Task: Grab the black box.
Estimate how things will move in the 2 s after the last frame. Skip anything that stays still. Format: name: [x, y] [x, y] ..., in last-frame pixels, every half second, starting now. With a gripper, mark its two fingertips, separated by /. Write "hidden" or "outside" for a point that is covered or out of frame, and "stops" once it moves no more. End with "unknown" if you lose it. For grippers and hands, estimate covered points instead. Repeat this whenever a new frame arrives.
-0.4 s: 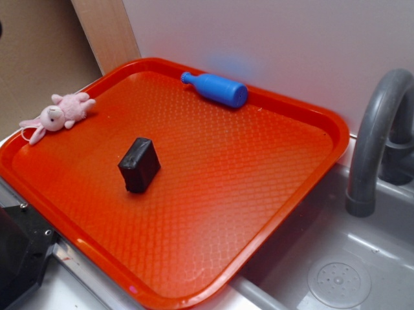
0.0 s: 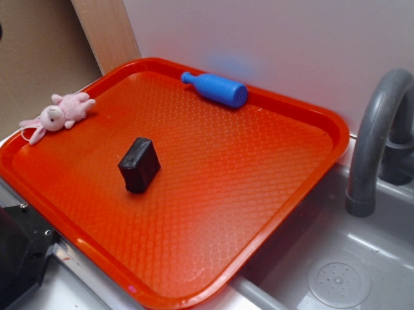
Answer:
black box: [139, 165] [139, 165] [139, 165] [130, 155] [83, 103]
robot's right gripper: outside [53, 82]/[91, 94] [116, 129]/[157, 138] [139, 166]/[169, 175] [95, 106]/[115, 115]

